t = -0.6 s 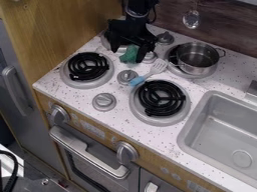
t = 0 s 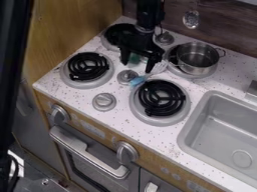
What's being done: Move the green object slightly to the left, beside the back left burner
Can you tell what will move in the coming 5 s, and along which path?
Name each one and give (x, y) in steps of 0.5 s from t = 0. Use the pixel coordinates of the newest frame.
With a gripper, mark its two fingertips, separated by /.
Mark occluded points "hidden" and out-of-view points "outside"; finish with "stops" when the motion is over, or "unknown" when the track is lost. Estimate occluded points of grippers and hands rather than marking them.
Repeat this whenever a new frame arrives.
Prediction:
green toy vegetable: (130, 55) (130, 55) (130, 55) (128, 54) (126, 53) (123, 52) stops
black robot gripper: (124, 64)/(148, 72) (122, 59)/(145, 65) (120, 53)/(142, 57) (115, 55)/(133, 58) (103, 56)/(115, 59) (91, 58)/(97, 59) (100, 45)/(111, 48) (119, 29)/(140, 35) (116, 37)/(135, 43) (108, 46)/(130, 51) (112, 50)/(128, 54)

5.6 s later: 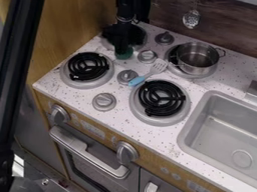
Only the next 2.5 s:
black robot gripper: (118, 53)/(124, 54) (108, 40)/(117, 42) (108, 40)/(121, 43) (108, 39)/(126, 44) (110, 42)/(126, 46) (112, 45)/(126, 47)

